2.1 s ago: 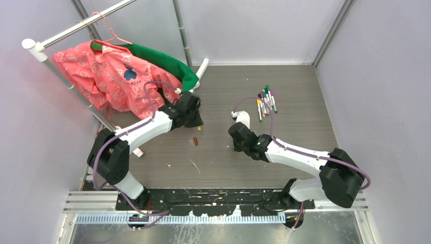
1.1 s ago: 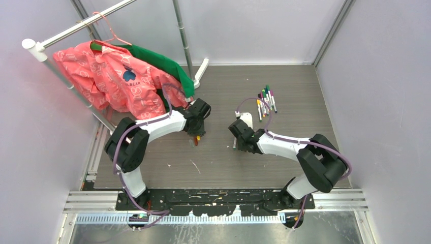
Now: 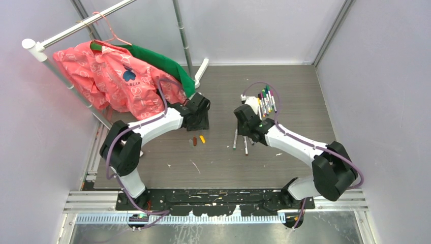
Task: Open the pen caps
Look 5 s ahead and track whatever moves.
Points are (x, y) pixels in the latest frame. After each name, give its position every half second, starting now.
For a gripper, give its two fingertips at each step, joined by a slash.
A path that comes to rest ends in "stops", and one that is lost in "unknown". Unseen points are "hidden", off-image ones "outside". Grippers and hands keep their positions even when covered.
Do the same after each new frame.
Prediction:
yellow pen cap: (259, 102) hidden hidden hidden hidden hidden (220, 116) (205, 130) (203, 131) stops
white pen: (259, 111) (259, 111) (259, 111) (257, 111) (255, 111) (238, 121) (225, 130) (210, 140) (208, 142) (208, 142) (210, 146)
robot's left gripper: (197, 129)/(207, 128) (194, 125)/(211, 123) (195, 124)/(211, 121) (195, 123)/(211, 121) (193, 124)/(209, 121) (190, 131)/(206, 126) (193, 131)/(207, 125) (197, 130)/(210, 123) (201, 129)/(207, 126) (203, 128)/(205, 127) (202, 128)/(203, 127)
robot's right gripper: (242, 128)/(248, 128) (256, 113)/(266, 114) (254, 112)/(262, 113) (255, 113)/(260, 113) (255, 114)/(257, 114) (240, 122)/(241, 122) (226, 132)/(227, 131) (211, 143)/(212, 142) (208, 145)/(209, 144) (208, 145)/(209, 144) (210, 148)/(211, 147)

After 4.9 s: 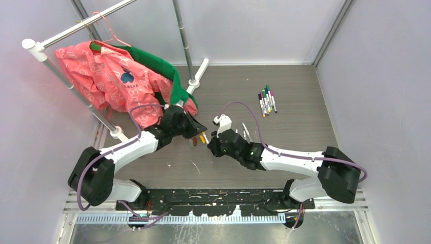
yellow pen cap: (203, 132) (195, 121) (196, 130) (197, 138) stops
white pen: (209, 144) (219, 154) (226, 143) hidden hidden hidden hidden (243, 138) stops
robot's left gripper: (203, 129)/(205, 128) (197, 116)/(198, 115) (199, 130)/(201, 129) (198, 137)/(200, 136) (197, 138)/(199, 137) (196, 139)/(200, 137) (195, 132)/(200, 130) (197, 125)/(207, 122) (200, 124)/(209, 121) stops
robot's right gripper: (209, 146)/(210, 145) (220, 159)/(221, 158) (231, 145)/(232, 145) (242, 140)/(244, 139) (241, 141)/(243, 141) (239, 141)/(242, 141) (238, 136)/(244, 136) (253, 111)/(261, 112) (257, 106)/(265, 107) (257, 104)/(264, 105) (257, 107)/(262, 108)

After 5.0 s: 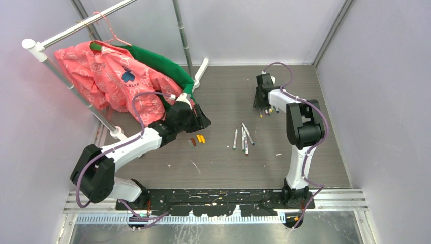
black pen cap: hidden hidden (231, 110) (215, 136) (209, 149) (203, 158) hidden hidden hidden hidden hidden
white pen with orange end: (261, 107) (254, 110) (234, 123) (219, 148) (214, 161) (208, 170) (206, 172) (203, 173) (211, 175) (222, 168) (233, 156)
robot's left gripper: (201, 125)/(210, 122) (200, 124)/(209, 121) (201, 138)/(210, 135) (209, 151)/(218, 149) (202, 157)/(212, 155) (199, 151)/(208, 149) (203, 152)/(205, 152) (200, 153)/(202, 152) (190, 146)/(192, 146) (185, 146)/(187, 145) (184, 140)/(186, 140)
robot's right gripper: (257, 107)/(262, 108) (257, 112)/(258, 112) (234, 121)/(235, 120) (220, 151)/(222, 150) (214, 166)/(216, 165) (208, 172)/(210, 171) (206, 173)/(208, 172) (204, 173)/(205, 172) (211, 180)/(212, 179) (226, 165)/(228, 164) (243, 142)/(245, 142)

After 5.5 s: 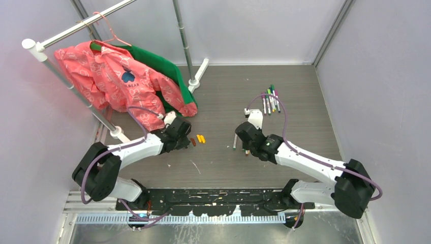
magenta pen cap: (263, 96) (263, 96) (263, 96) (263, 96) hidden hidden hidden hidden hidden hidden (219, 121)
white pen with orange end: (245, 144) (247, 145) (247, 145) (253, 143) stops
white pen with magenta tip: (265, 106) (265, 106) (265, 106) (265, 106) hidden (265, 106) (264, 106) (264, 106) (259, 109) (242, 115) (228, 131)
robot's left gripper: (185, 142)/(187, 142) (185, 142)/(187, 142) (186, 141)/(190, 138) (182, 143)/(187, 139) (184, 134)/(189, 130) (185, 135)/(190, 132) (189, 133)/(194, 129) (189, 132)/(194, 129) (188, 129)/(194, 124) (193, 124)/(202, 118) (206, 121)/(214, 115)
robot's right gripper: (247, 139)/(249, 139) (248, 144)/(250, 144) (247, 145)/(249, 145) (245, 142)/(251, 141) (254, 110)/(260, 110) (260, 106)/(265, 107) (262, 103)/(267, 104) (263, 106)/(264, 107) (260, 111)/(260, 111) (243, 115)/(243, 115) (226, 134)/(227, 134)

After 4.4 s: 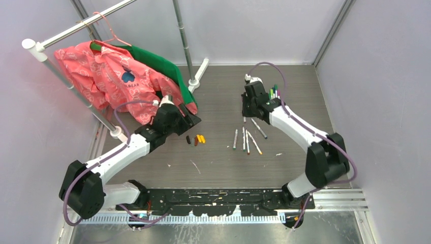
magenta pen cap: hidden (219, 121) (215, 121) (210, 123) (210, 124) (212, 126) (213, 124) (207, 122) hidden hidden (187, 142)
white pen with magenta tip: (244, 113) (230, 128) (220, 135) (215, 136) (215, 137) (217, 139) (222, 143) (237, 139) (245, 142) stops
robot's left gripper: (191, 125)/(199, 119) (204, 121)/(212, 114) (209, 122)/(217, 116) (211, 120)/(216, 117) (212, 121)/(213, 120) (213, 124)/(214, 123) (215, 115)/(216, 114) (212, 117)/(213, 116) (193, 130)/(195, 129) (186, 138)/(188, 137) (185, 141)/(188, 140)
robot's right gripper: (244, 112)/(245, 112) (228, 133)/(229, 133) (219, 137)/(219, 137) (213, 136)/(214, 136) (214, 138)/(215, 138) (216, 141)/(217, 141) (225, 151)/(225, 150) (236, 147)/(236, 147) (250, 141)/(250, 140) stops

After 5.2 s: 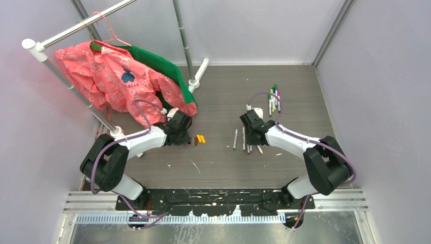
white pen with green cap: (269, 104) (269, 104) (269, 104) hidden hidden (269, 104) (269, 104) (268, 104) (266, 105) (254, 107) (234, 111)
robot's left gripper: (185, 141)/(188, 140) (184, 142)/(188, 141) (183, 140)/(190, 138) (182, 138)/(192, 134) (188, 132)/(198, 128) (190, 130)/(200, 126) (190, 131)/(200, 127) (190, 130)/(200, 127) (190, 130)/(200, 126) (189, 127)/(200, 122) (193, 125)/(204, 119)
robot's right gripper: (251, 142)/(252, 142) (249, 143)/(253, 143) (248, 139)/(253, 139) (252, 121)/(260, 122) (265, 108)/(271, 109) (266, 105)/(271, 106) (266, 107)/(272, 108) (266, 108)/(271, 109) (266, 108)/(268, 109) (253, 109)/(255, 109) (234, 116)/(235, 115)

